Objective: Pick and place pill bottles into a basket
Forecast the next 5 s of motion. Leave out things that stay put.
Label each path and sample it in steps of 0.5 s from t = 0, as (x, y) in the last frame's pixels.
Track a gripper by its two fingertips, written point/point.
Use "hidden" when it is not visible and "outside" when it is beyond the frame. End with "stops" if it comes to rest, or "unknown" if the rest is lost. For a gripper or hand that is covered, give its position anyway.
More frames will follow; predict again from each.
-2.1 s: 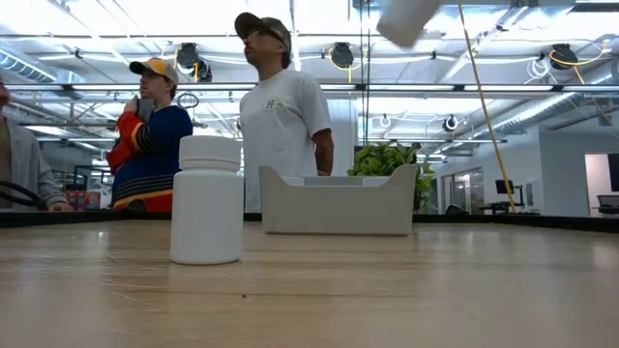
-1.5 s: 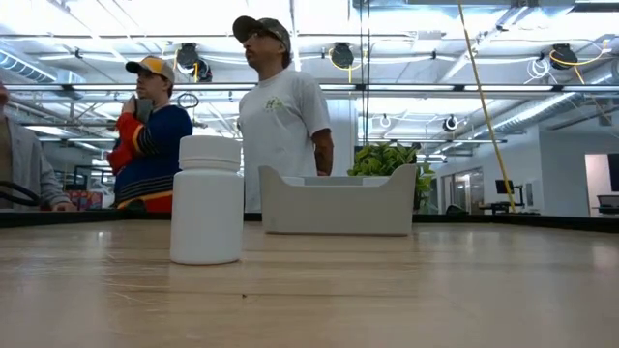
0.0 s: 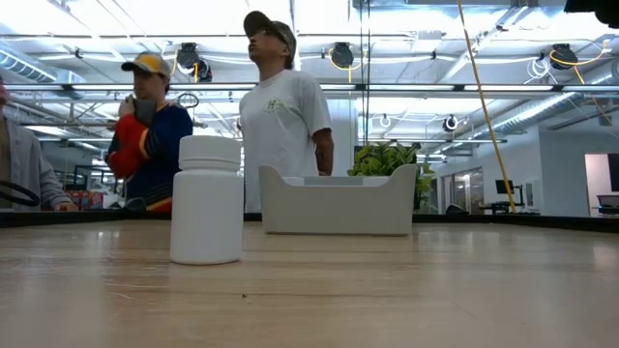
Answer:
white pill bottle: hidden hidden (380, 2) (350, 40) (331, 82) (330, 123) (332, 160) (333, 184) (335, 199) stops
robot's right gripper: outside outside outside (354, 12)/(355, 21) (336, 65)/(338, 72) (329, 109)/(332, 116) (333, 148)/(336, 152) (328, 162)/(332, 166) (337, 182)/(340, 185) (337, 182)/(341, 188) (337, 167)/(340, 173)

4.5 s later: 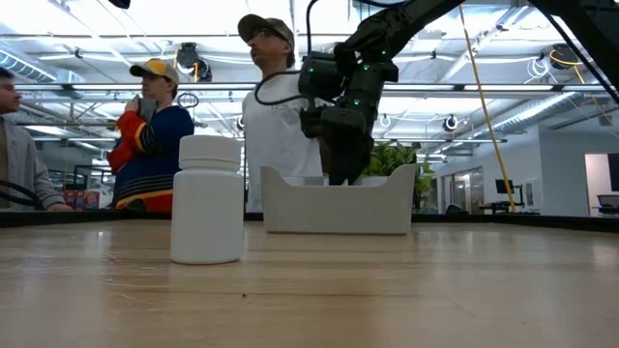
robot's left gripper: outside outside outside outside outside outside outside (232, 24)/outside (230, 112)/(216, 80) (229, 142)/(212, 112) (232, 124)/(215, 91)
robot's right gripper: (337, 182)/(341, 188) (337, 167)/(340, 173) (332, 53)/(333, 69) outside outside outside outside outside outside outside outside

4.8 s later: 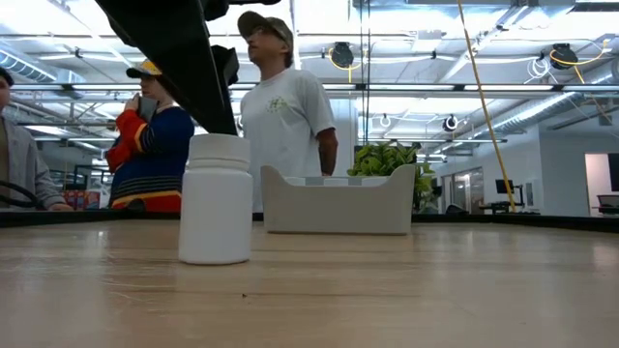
white pill bottle: (217, 200) (214, 200) (215, 201) (217, 201) (234, 183) (251, 164) hidden hidden hidden hidden hidden
robot's left gripper: (229, 140)/(211, 108) (226, 145)/(210, 122) (233, 162)/(216, 144) (236, 166)/(216, 148) (240, 160)/(226, 147) (267, 130)/(255, 121) outside outside outside outside outside

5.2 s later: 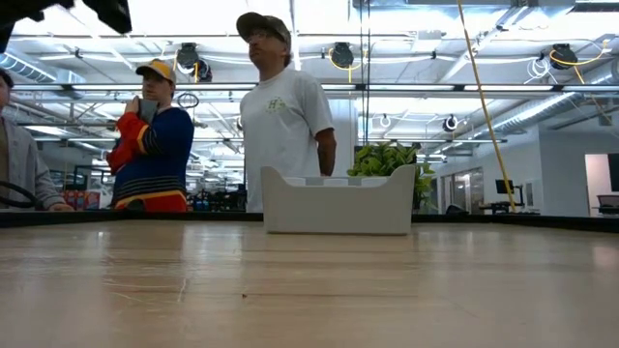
white pill bottle: hidden hidden (258, 46) (305, 87) (328, 128) (339, 168) (342, 194) (343, 201) stops
robot's left gripper: outside (186, 20)/(188, 6) (252, 30)/(256, 21) (303, 73)/(307, 62) (337, 109)/(341, 98) (344, 157)/(348, 148) (350, 183)/(354, 179) (351, 187)/(354, 183) (356, 180)/(361, 177) (352, 98)/(356, 87) outside

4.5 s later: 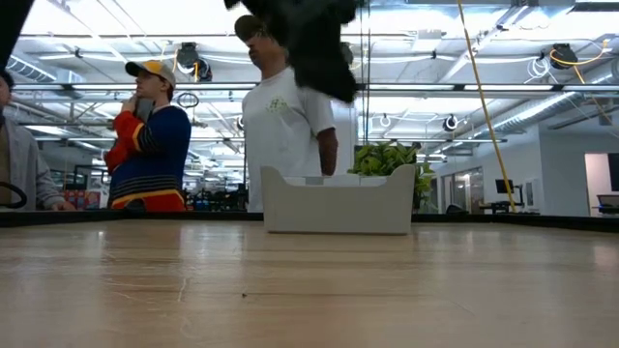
robot's left gripper: (352, 98)/(356, 87) outside outside outside outside outside outside outside outside outside outside

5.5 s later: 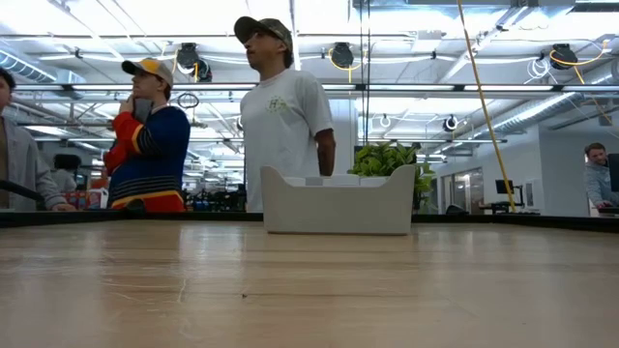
white pill bottle: hidden hidden hidden hidden hidden hidden hidden hidden hidden (279, 1) (290, 23)
robot's left gripper: outside outside outside outside outside outside outside outside outside outside (279, 29)/(282, 15)

